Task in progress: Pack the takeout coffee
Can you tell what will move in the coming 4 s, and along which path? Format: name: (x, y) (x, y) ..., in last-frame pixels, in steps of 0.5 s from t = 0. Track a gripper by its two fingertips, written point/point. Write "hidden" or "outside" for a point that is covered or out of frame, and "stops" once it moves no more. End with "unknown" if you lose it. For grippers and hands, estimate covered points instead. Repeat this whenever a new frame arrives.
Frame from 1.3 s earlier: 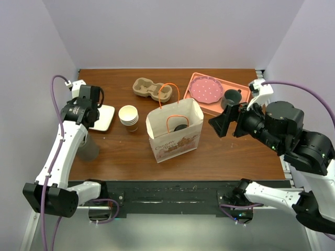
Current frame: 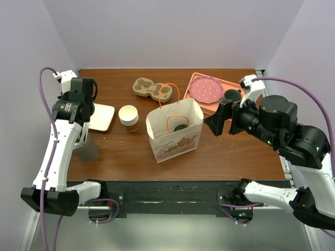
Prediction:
white paper-wrapped straw: hidden (73, 121) (86, 86) (122, 88) (140, 100) (154, 126) hidden hidden hidden
robot's left gripper: (72, 111)/(72, 111) (65, 98)/(65, 98) (69, 79)/(69, 79) (116, 72)/(116, 72) (126, 90)/(126, 90) (125, 99)/(128, 99) (119, 95)/(133, 97) (115, 96)/(128, 104) (120, 101)/(131, 109)
robot's right gripper: (205, 118)/(225, 112) (199, 116)/(219, 108) (202, 107)/(224, 99) (202, 105)/(224, 98) (201, 105)/(224, 98) (202, 105)/(224, 99) (199, 105)/(220, 99) (199, 96)/(219, 94) (198, 95)/(217, 95)

